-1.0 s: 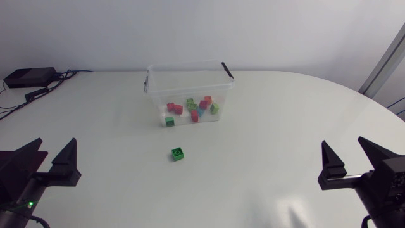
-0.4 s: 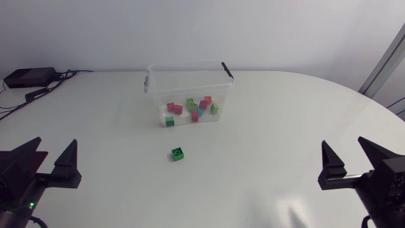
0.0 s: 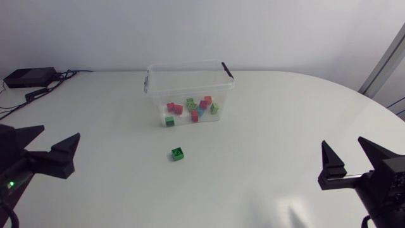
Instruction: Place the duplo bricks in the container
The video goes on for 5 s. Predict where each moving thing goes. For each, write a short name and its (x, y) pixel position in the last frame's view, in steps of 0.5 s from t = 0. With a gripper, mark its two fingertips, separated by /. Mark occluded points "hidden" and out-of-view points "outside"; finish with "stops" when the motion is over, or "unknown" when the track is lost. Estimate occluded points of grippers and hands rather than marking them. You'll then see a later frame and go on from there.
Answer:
green duplo brick: (178, 154) (178, 154) (178, 154) (178, 154) (178, 154) hidden hidden (175, 93) (172, 98) (169, 104) (177, 115)
robot's left gripper: (48, 130)/(85, 139) (80, 140)/(104, 156) (126, 151)/(140, 175) (160, 143)/(169, 165) (176, 145)/(183, 167) (175, 152)/(179, 163) (174, 153)/(177, 160) (173, 103)/(178, 111) (159, 52)/(167, 56) (154, 61)/(175, 70) (116, 16)/(148, 27)

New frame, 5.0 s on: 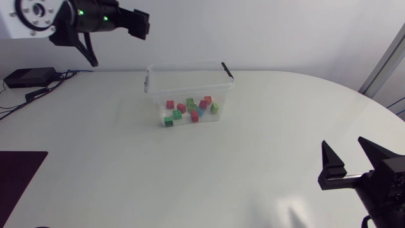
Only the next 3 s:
robot's left gripper: (116, 16)/(148, 27) (55, 11)/(99, 25) outside/(21, 43) outside outside (1, 120)/(47, 120) (51, 141)/(87, 143)

